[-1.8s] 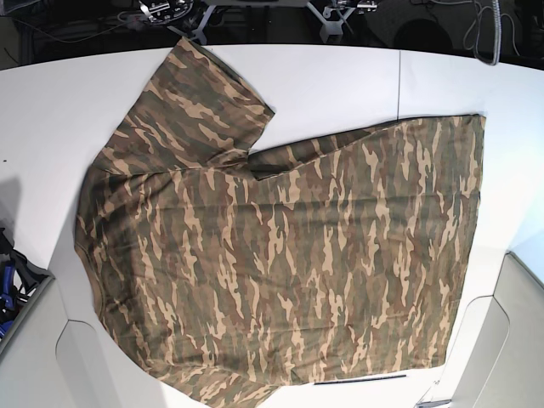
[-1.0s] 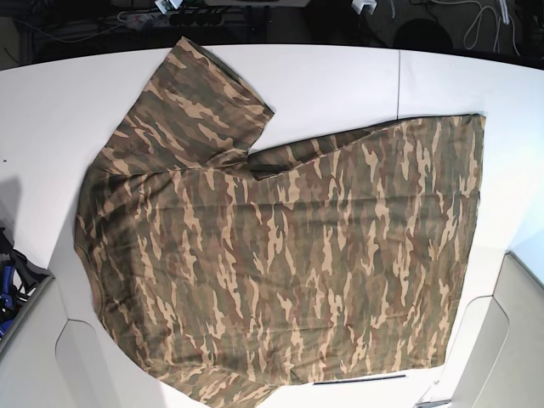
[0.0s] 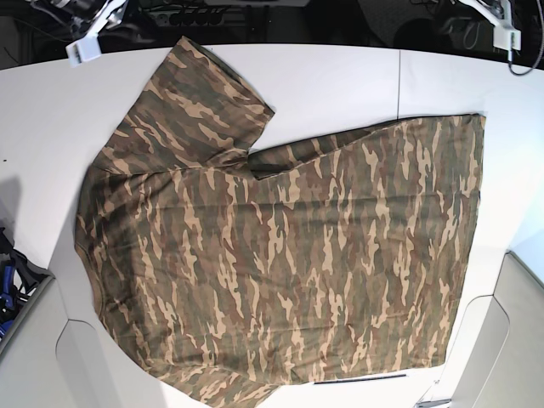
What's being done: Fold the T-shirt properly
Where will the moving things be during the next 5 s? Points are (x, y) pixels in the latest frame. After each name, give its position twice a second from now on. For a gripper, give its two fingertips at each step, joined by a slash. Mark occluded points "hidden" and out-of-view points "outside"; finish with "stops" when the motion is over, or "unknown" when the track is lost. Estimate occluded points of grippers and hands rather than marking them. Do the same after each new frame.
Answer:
camouflage T-shirt: (270, 241) (270, 241) (270, 241) (270, 241) (270, 241) (269, 241) (269, 233) (267, 250) (272, 269) (275, 282) (276, 283)
robot's left gripper: (450, 35)/(433, 34) (479, 80)/(455, 75) (508, 126)/(483, 124) (493, 142)/(473, 145) (478, 133)/(460, 136) (464, 125)/(463, 125) (472, 133)/(470, 132) (485, 168)/(484, 167) (501, 205)/(500, 205) (504, 224)/(503, 224) (484, 255)/(483, 255)
robot's right gripper: (152, 29)/(152, 29) (133, 88)/(115, 91) (143, 92)/(126, 91) (169, 89)/(153, 88) (180, 89)/(165, 87) (177, 83)/(177, 83) (157, 81)/(156, 81) (107, 119)/(107, 119) (116, 199)/(115, 199) (138, 253)/(138, 253) (148, 285)/(148, 285)

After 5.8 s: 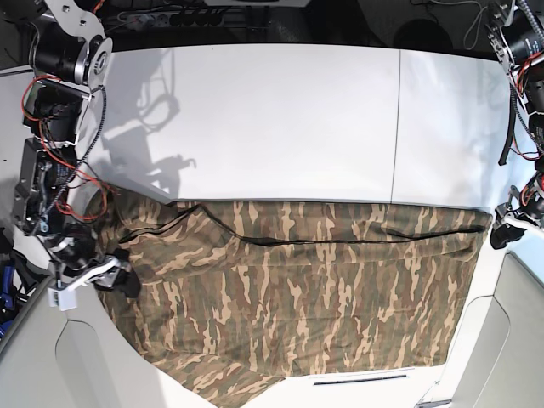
camouflage T-shirt: (276, 286) (276, 286) (276, 286) (276, 286) (276, 286) (273, 273) (270, 260) (267, 241) (265, 211) (262, 181) (259, 178)
robot's left gripper: (508, 245)/(493, 251) (503, 227)/(488, 235) (493, 222)/(474, 234) (490, 221)/(471, 234) (478, 228)/(477, 229) (481, 239)/(479, 239) (480, 220)/(478, 220) (484, 181)/(482, 182) (485, 137)/(484, 137) (482, 119)/(480, 119) (490, 120)/(478, 119)
robot's right gripper: (132, 295)/(110, 289) (81, 253)/(65, 241) (88, 219)/(73, 208) (148, 227)/(131, 218) (144, 222)/(143, 221) (146, 217)/(145, 217) (136, 204)/(135, 203) (118, 158)/(117, 158) (117, 119)/(117, 119) (103, 95)/(103, 95) (97, 97)/(79, 95)

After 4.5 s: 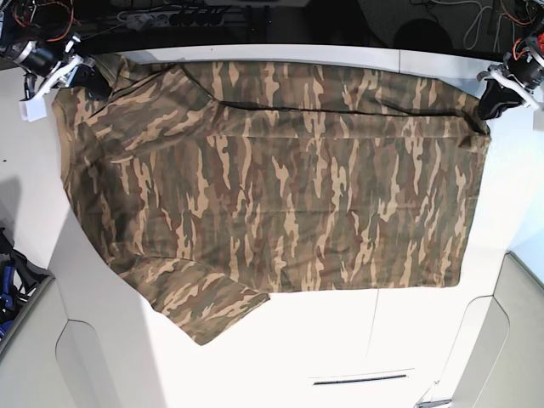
camouflage T-shirt: (262, 181) (259, 178) (259, 178) (259, 178) (259, 178) (259, 178) (259, 178) (259, 178) (258, 177) (256, 168) (251, 151)
robot's left gripper: (482, 119)/(480, 119) (490, 120)/(478, 119) (528, 128)/(515, 129) outside/(531, 199) (503, 257)/(483, 257) (478, 255)/(462, 262) (449, 259)/(432, 267) (441, 261)/(437, 262) (436, 277)/(434, 277) (451, 265)/(450, 265) (473, 220)/(472, 220)
robot's right gripper: (103, 95)/(103, 95) (97, 97)/(79, 95) (22, 164)/(4, 158) (30, 227)/(13, 217) (71, 261)/(54, 251) (90, 248)/(73, 237) (118, 251)/(101, 241) (116, 242)/(115, 242) (102, 238)/(101, 237) (94, 233)/(93, 232) (87, 208)/(86, 208)

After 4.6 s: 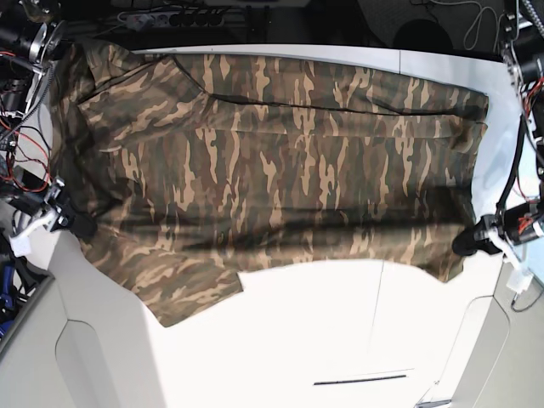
camouflage T-shirt: (256, 166) (249, 147) (243, 128) (241, 126) (241, 126) (241, 126) (243, 124) (250, 117) (258, 108) stops
robot's left gripper: (458, 254)/(456, 254) (475, 212)/(474, 211) (466, 169)/(465, 169) (464, 161)/(463, 160) (464, 162)/(462, 162) (454, 159)/(452, 159) (454, 159)/(453, 159) (465, 157)/(464, 157) (466, 152)/(465, 152) (470, 154)/(462, 150) (473, 156)/(459, 150)
robot's right gripper: (91, 233)/(90, 233) (88, 196)/(87, 196) (69, 154)/(68, 154) (72, 159)/(54, 157) (70, 217)/(49, 214) (149, 209)/(128, 208) (163, 202)/(162, 202) (133, 182)/(132, 182) (126, 112)/(125, 112) (134, 105)/(110, 111) (66, 136)/(42, 139)

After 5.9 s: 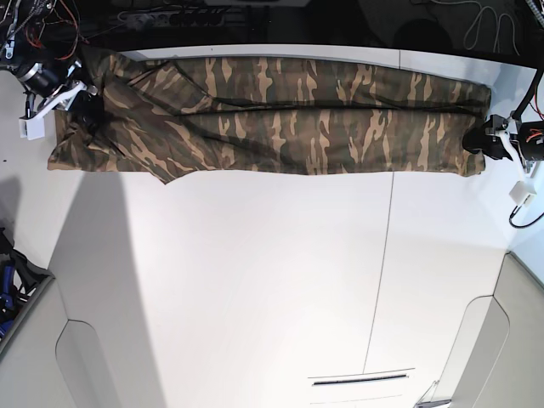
camouflage T-shirt: (263, 117) (263, 123) (262, 123) (262, 125) (264, 135) (289, 154) (290, 160) (271, 158) (255, 154) stops
robot's left gripper: (482, 155)/(463, 147) (493, 152)/(473, 144) (487, 137)/(466, 131) (449, 127)/(446, 126) (456, 158)/(454, 158) (489, 221)/(486, 220) (468, 246)/(466, 245) (387, 217)/(384, 215) (330, 217)/(309, 198) (285, 214)/(265, 196) (282, 200)/(263, 182)
robot's right gripper: (98, 117)/(98, 116) (96, 134)/(96, 134) (97, 135)/(96, 135) (97, 135)/(97, 135) (103, 145)/(93, 142) (89, 140)/(78, 139) (87, 141)/(77, 140) (87, 142)/(76, 140) (93, 133)/(71, 131) (107, 121)/(91, 114) (148, 134)/(135, 126)

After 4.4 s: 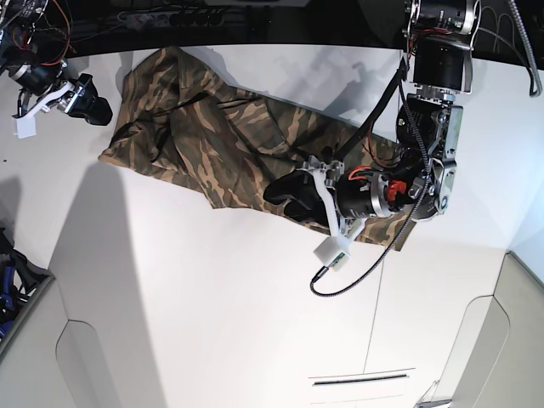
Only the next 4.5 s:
camouflage T-shirt: (253, 153) (253, 153) (254, 153) (258, 154) (258, 155) (207, 161) (217, 172) (244, 184) (270, 196) (275, 191)
robot's left gripper: (286, 214)/(266, 196) (282, 202)/(262, 184) (282, 196)/(263, 179) (283, 201)/(264, 184) (327, 224)/(308, 212) (375, 227)/(357, 216) (338, 168)/(320, 159) (314, 161)/(295, 151) (327, 170)/(308, 161) (370, 163)/(353, 157)
robot's right gripper: (104, 122)/(87, 115) (137, 130)/(123, 122) (181, 136)/(165, 131) (184, 139)/(182, 139) (173, 146)/(172, 145) (95, 159)/(93, 159) (86, 235)/(84, 235) (208, 258)/(206, 259) (315, 200)/(295, 220) (331, 175)/(308, 206)

